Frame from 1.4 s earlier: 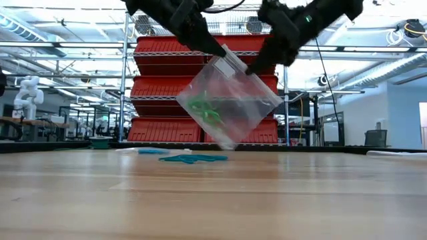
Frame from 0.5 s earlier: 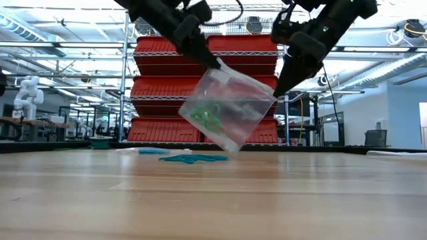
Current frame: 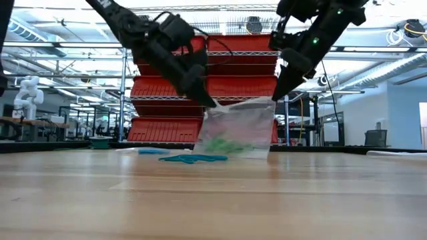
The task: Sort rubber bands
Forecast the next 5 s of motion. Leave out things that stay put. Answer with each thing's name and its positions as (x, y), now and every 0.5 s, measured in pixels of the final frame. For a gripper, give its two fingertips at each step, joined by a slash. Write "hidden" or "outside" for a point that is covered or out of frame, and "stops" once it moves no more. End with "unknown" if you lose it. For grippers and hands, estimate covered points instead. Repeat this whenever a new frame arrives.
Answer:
clear zip bag with green rubber bands: (235, 129) (232, 137) (229, 145) (227, 153) (231, 153) stops
clear zip bag with white label: (399, 153) (399, 153) (399, 153) (399, 153) (399, 153) (398, 154) (380, 155) (335, 154) (330, 152) (312, 138) (288, 118)
robot's left gripper: (213, 105)/(213, 105) (211, 113)/(212, 113) (211, 110)/(214, 108) (205, 97)/(205, 96) (207, 97)/(207, 97) (208, 94)/(208, 94) (208, 94)/(208, 94) (208, 94)/(208, 94) (209, 93)/(209, 92) (212, 88)/(212, 88) (227, 67)/(227, 56)
robot's right gripper: (273, 100)/(273, 100) (274, 103)/(277, 103) (249, 131)/(250, 131) (262, 155)/(262, 155) (268, 133)/(268, 133) (374, 138)/(374, 138) (355, 159)/(355, 159) (316, 132)/(317, 133) (311, 159)/(313, 158) (292, 121)/(292, 121) (276, 89)/(276, 89)

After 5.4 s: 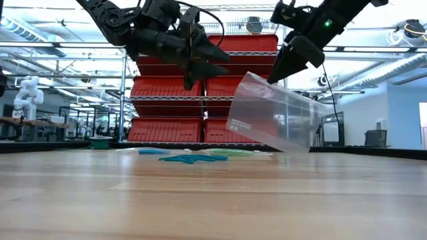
clear zip bag with white label: (278, 113) (273, 112) (272, 111) (271, 112) (274, 113) (277, 110) (278, 103) (280, 100) stops
robot's left gripper: (228, 71)/(230, 58) (240, 77)/(244, 64) (244, 76)/(247, 63) (250, 80)/(253, 69) (250, 77)/(250, 76) (254, 73)/(254, 72) (254, 60)/(254, 60) (253, 62)/(253, 62) (252, 61)/(252, 59) (252, 55)/(251, 51) (254, 60)/(253, 52)
robot's right gripper: (268, 81)/(268, 81) (266, 79)/(266, 79) (266, 78)/(266, 78) (265, 78)/(265, 78) (266, 77)/(266, 77) (259, 56)/(260, 62) (257, 45)/(256, 53) (256, 51)/(256, 51) stops

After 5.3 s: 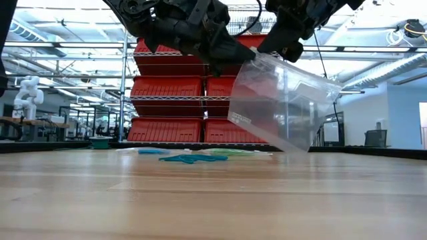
clear zip bag with white label: (282, 99) (275, 99) (258, 93) (241, 96) (224, 99) (220, 99) (216, 99) stops
robot's left gripper: (254, 59)/(254, 56) (253, 57)/(253, 56) (247, 48)/(247, 48) (236, 34)/(236, 34) (210, 59)/(210, 59) (197, 54)/(197, 54) stops
robot's right gripper: (258, 50)/(258, 50) (262, 56)/(262, 56) (285, 69)/(285, 69) (303, 77)/(303, 77) (336, 98)/(336, 98) (266, 76)/(267, 79) (249, 77)/(249, 84) (250, 87)/(250, 88) (256, 90)/(256, 91) (267, 92)/(267, 93) (260, 66)/(259, 73)

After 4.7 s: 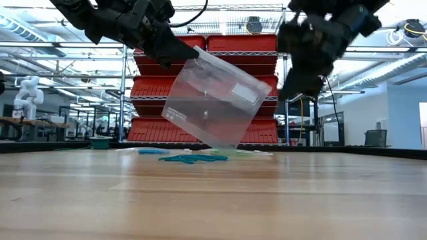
clear zip bag with white label: (216, 99) (216, 100) (217, 101) (215, 101) (205, 101) (197, 102) (193, 97) (187, 88) (179, 91) (200, 105) (195, 115)
robot's left gripper: (197, 56)/(197, 56) (197, 56)/(197, 56) (197, 57)/(197, 57) (196, 61)/(196, 61) (196, 62)/(196, 62) (196, 62)/(196, 62) (198, 62)/(198, 62) (201, 50)/(201, 50) (195, 57)/(195, 57) (192, 68)/(192, 68) (187, 79)/(187, 79)
robot's right gripper: (278, 95)/(277, 98) (244, 57)/(244, 59) (225, 71)/(225, 71) (217, 70)/(217, 70) (201, 79)/(201, 79) (188, 85)/(192, 90) (186, 84)/(187, 84) (181, 83)/(181, 83) (184, 91)/(191, 96) (194, 77)/(201, 85) (231, 40)/(232, 51)

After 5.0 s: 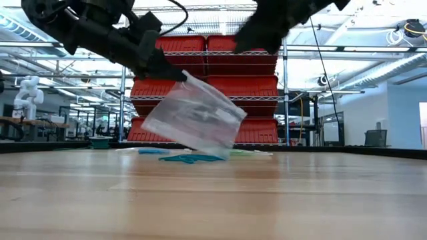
clear zip bag with white label: (195, 115) (175, 93) (168, 95) (167, 97) (168, 97) (169, 98) (168, 99) (167, 100) (167, 100) (168, 99) (174, 101)
teal rubber band: (199, 158) (199, 158) (199, 155) (209, 117) (219, 64) (239, 112) (250, 159) (258, 159) (279, 161) (262, 122) (224, 55)
teal rubber band: (188, 159) (188, 159) (188, 158) (183, 143) (214, 96) (225, 126) (223, 159) (226, 159) (231, 159) (239, 158) (246, 161)
robot's left gripper: (187, 79)/(187, 79) (166, 54)/(166, 54) (161, 56)/(161, 56) (160, 58)/(160, 58) stops
robot's right gripper: (231, 40)/(232, 51) (215, 120)/(215, 122) (215, 157)/(215, 156) (216, 100)/(216, 100) (226, 32)/(226, 32) (239, 32)/(238, 38) (269, 102)/(267, 108) (266, 173)/(266, 169) (279, 169)/(279, 169) (278, 90)/(277, 90) (236, 25)/(236, 25)

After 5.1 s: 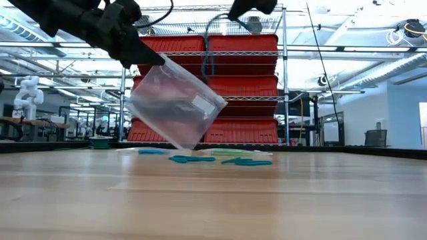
clear zip bag with white label: (175, 102) (189, 97) (189, 96) (190, 95) (192, 91) (192, 90) (191, 90) (189, 90) (188, 92) (187, 99) (185, 99)
teal rubber band: (216, 41) (216, 39) (214, 36) (212, 32) (211, 29) (207, 37) (201, 54) (192, 72) (187, 99) (197, 122) (191, 125)
robot's left gripper: (164, 63)/(164, 63) (172, 53)/(172, 53) (171, 50)/(171, 50) (171, 51)/(171, 51) (173, 44)/(173, 44) (174, 43)/(174, 43) (174, 42)/(174, 42) (173, 41)/(173, 41) (176, 47)/(176, 47) (175, 60)/(175, 60) (175, 60)/(175, 60)
robot's right gripper: (230, 18)/(230, 18) (223, 19)/(223, 19) (221, 17)/(221, 17) (219, 8)/(219, 8) (219, 6)/(219, 6) (220, 7)/(220, 7) (213, 34)/(213, 34) (200, 49)/(200, 49) (200, 45)/(200, 50) (265, 67)/(258, 74) (247, 142)/(240, 141)

